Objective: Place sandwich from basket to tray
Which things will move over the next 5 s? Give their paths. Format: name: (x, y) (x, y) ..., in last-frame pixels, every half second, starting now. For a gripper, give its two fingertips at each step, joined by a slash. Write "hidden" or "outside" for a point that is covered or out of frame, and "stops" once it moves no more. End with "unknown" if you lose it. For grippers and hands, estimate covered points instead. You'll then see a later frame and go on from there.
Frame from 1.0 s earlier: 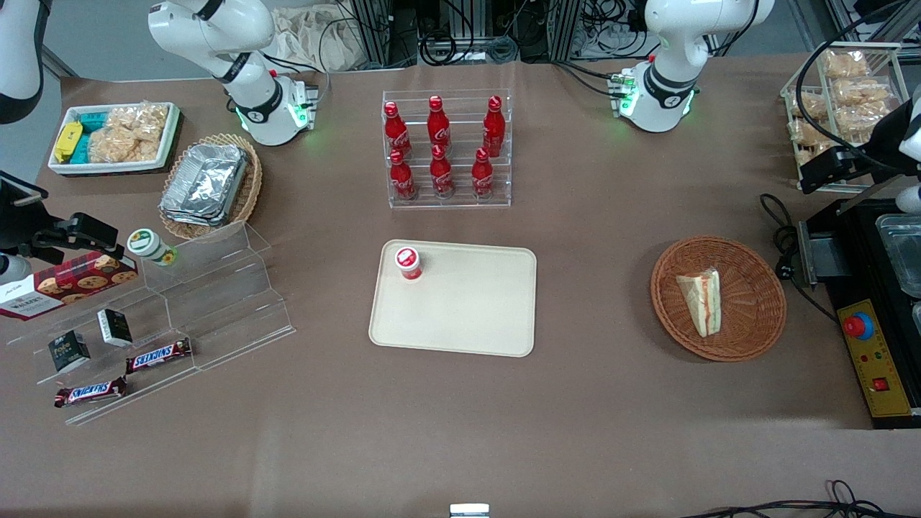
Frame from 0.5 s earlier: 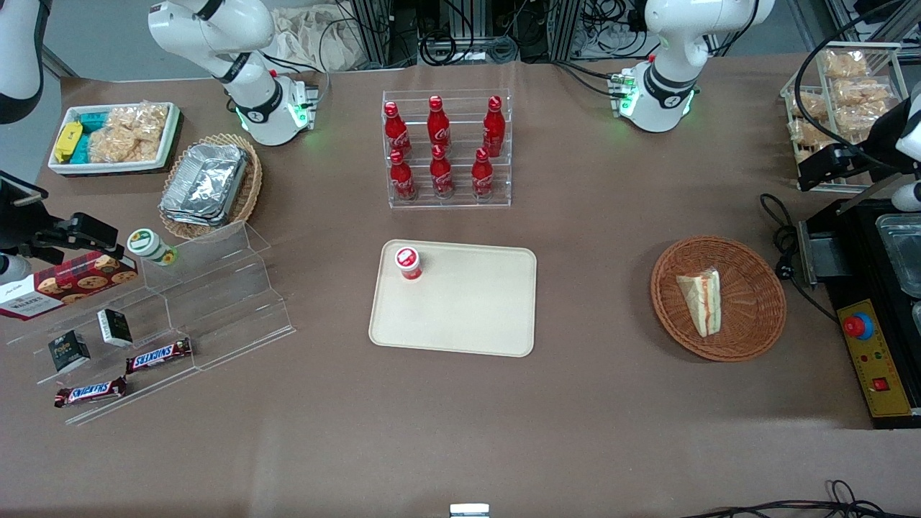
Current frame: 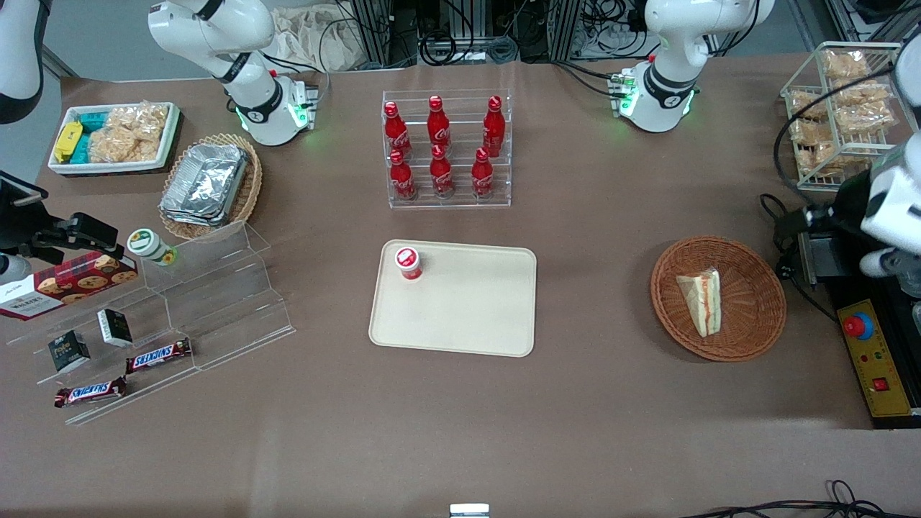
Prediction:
wrapped triangular sandwich: (701, 301) (701, 301) (701, 301) (703, 303) (739, 269) (702, 216) hidden hidden hidden hidden (509, 307)
gripper: (782, 241)/(837, 228) (713, 291)/(755, 278) (689, 302)/(725, 290) (694, 304)/(711, 299) (744, 274)/(751, 272) (724, 202)/(733, 200) (572, 193)/(579, 191) (521, 281)/(528, 279) (510, 303)/(516, 301) (504, 306)/(515, 303) (496, 317)/(532, 301)

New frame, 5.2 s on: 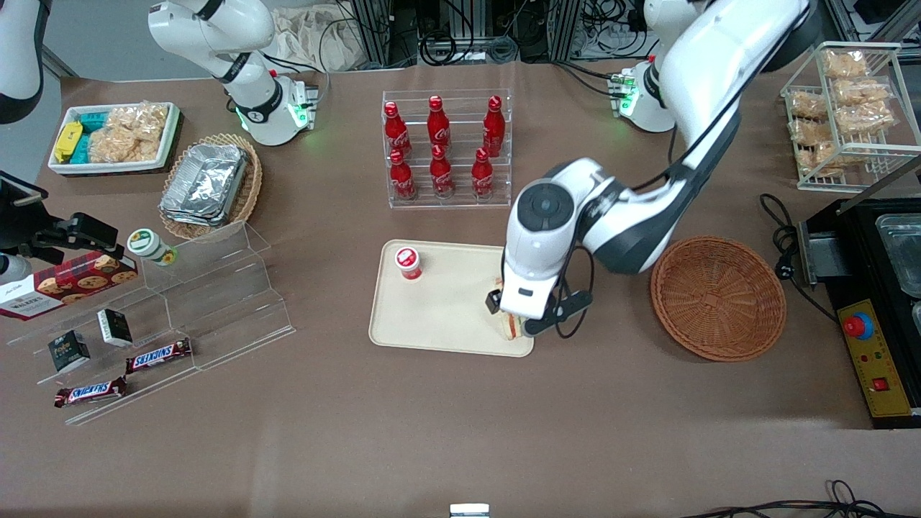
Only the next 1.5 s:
gripper: (507, 316)/(545, 295) (590, 298)/(629, 266) (698, 275)/(748, 250) (803, 237)/(860, 223)

